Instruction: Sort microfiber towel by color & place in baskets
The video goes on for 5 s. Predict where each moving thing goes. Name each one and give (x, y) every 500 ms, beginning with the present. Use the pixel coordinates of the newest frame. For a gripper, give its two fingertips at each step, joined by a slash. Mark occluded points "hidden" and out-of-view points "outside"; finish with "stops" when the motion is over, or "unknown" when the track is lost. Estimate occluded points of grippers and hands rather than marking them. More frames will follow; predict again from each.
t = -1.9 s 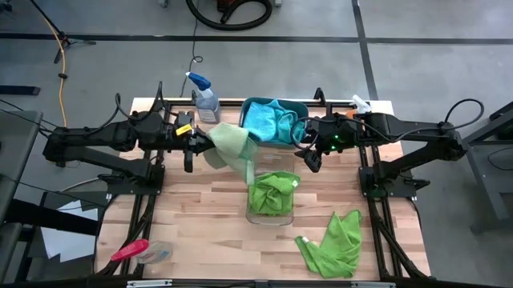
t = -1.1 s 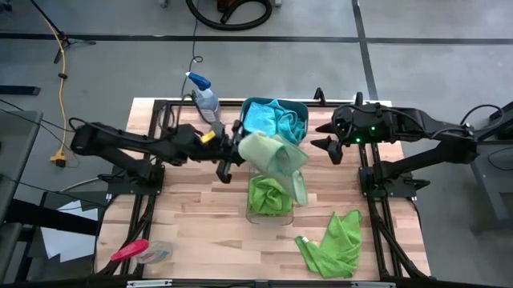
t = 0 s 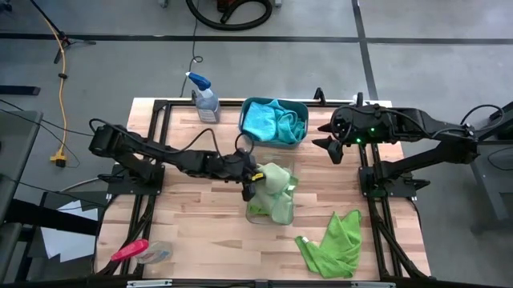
lime green towel: (272, 194) (272, 194) (271, 195) (270, 196) (269, 198) (272, 205) stops
clear plastic basket: (271, 190) (271, 190) (270, 191) (269, 192) (268, 193) (272, 200) stops
robot's left gripper: (264, 175)/(264, 175) (257, 172)/(257, 172) (272, 182)/(272, 182) (258, 182)/(258, 182) (258, 180)/(258, 183) (261, 177)/(262, 186) (256, 173)/(257, 184) (255, 156)/(257, 168) (237, 135)/(240, 146) (226, 140)/(228, 148) (226, 138)/(227, 146)
robot's right gripper: (312, 142)/(318, 131) (312, 140)/(318, 129) (310, 141)/(316, 130) (306, 145)/(313, 134) (305, 152)/(312, 141) (306, 152)/(312, 141) (306, 152)/(312, 140) (305, 152)/(311, 140) (300, 150)/(305, 138) (291, 144)/(296, 132) (289, 143)/(294, 131)

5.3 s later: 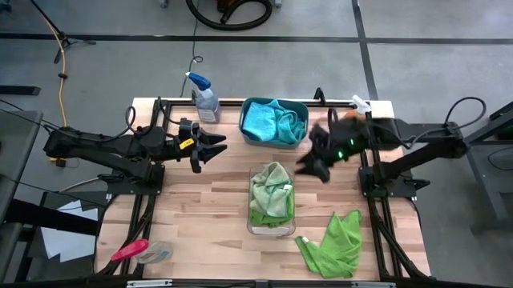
bright green towel: (333, 248) (333, 248) (333, 248) (333, 248) (333, 248) (334, 247) (337, 245) (337, 238) (312, 197) (288, 179) (274, 190)
robot's right gripper: (294, 171)/(296, 162) (324, 234)/(332, 224) (348, 256)/(360, 247) (341, 260)/(353, 254) (342, 248)/(356, 244) (341, 245)/(354, 242) (347, 247)/(347, 247) (346, 241)/(346, 241) (319, 203)/(319, 203) (295, 187)/(295, 187) (280, 187)/(280, 187)

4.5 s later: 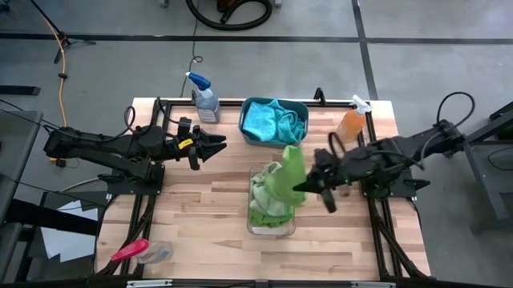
pale green towel: (272, 189) (272, 189) (272, 188) (271, 184) (271, 182) (272, 179) stops
bright green towel: (288, 179) (274, 190) (266, 198) stops
lime green towel: (272, 205) (272, 205) (272, 204) (272, 199) (272, 197) stops
clear plastic basket: (272, 200) (272, 200) (272, 199) (272, 194) (272, 191) stops
robot's right gripper: (295, 187)/(295, 187) (280, 187)/(280, 187) (275, 203)/(275, 203) (274, 198)/(274, 198) (273, 198)/(273, 198) (276, 202)/(276, 190) (278, 201)/(277, 186) (284, 195)/(283, 180) (289, 185)/(290, 169) (302, 193)/(303, 184) (289, 188)/(289, 188)

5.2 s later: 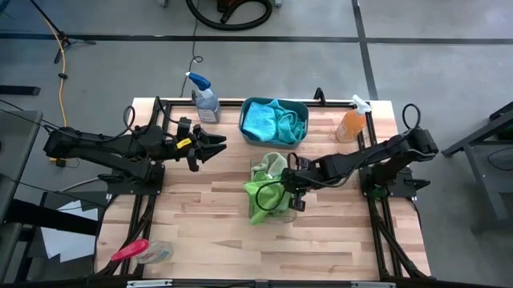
robot's left gripper: (226, 139)/(226, 146) (226, 140)/(226, 146) (226, 140)/(226, 146) (226, 140)/(226, 146) (226, 140)/(226, 146) (226, 140)/(226, 146) (226, 138)/(226, 145) (226, 138)/(226, 145) (223, 141)/(222, 150) (207, 137)/(205, 147) (205, 132)/(203, 143)
robot's right gripper: (288, 188)/(288, 188) (297, 183)/(297, 182) (291, 177)/(291, 177) (276, 179)/(276, 178) (277, 181)/(277, 181) (282, 181)/(284, 170) (295, 176)/(298, 163) (315, 184)/(320, 173) (298, 175)/(300, 165) (290, 150)/(294, 141) (291, 161)/(293, 151)

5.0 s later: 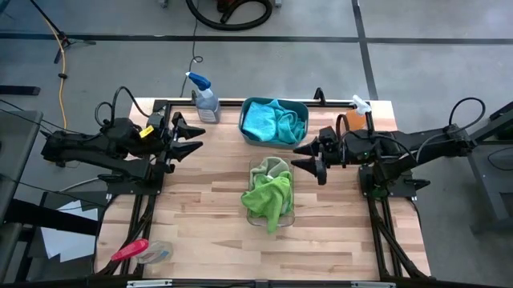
robot's left gripper: (205, 132)/(203, 143) (211, 132)/(209, 143) (203, 140)/(202, 145) (191, 146)/(191, 146) (190, 152)/(190, 152) (196, 157)/(196, 157) stops
robot's right gripper: (291, 161)/(293, 151) (306, 171)/(306, 159) (308, 167)/(308, 156) (306, 157)/(308, 148) (306, 156)/(309, 149) (319, 171)/(321, 164) (336, 169)/(336, 168) (333, 166)/(333, 166) (323, 175)/(323, 175) stops

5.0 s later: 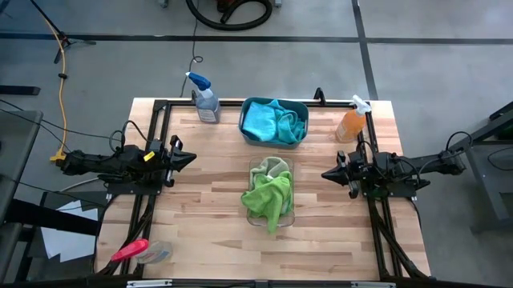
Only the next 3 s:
robot's left gripper: (196, 157)/(196, 157) (202, 164)/(202, 164) stops

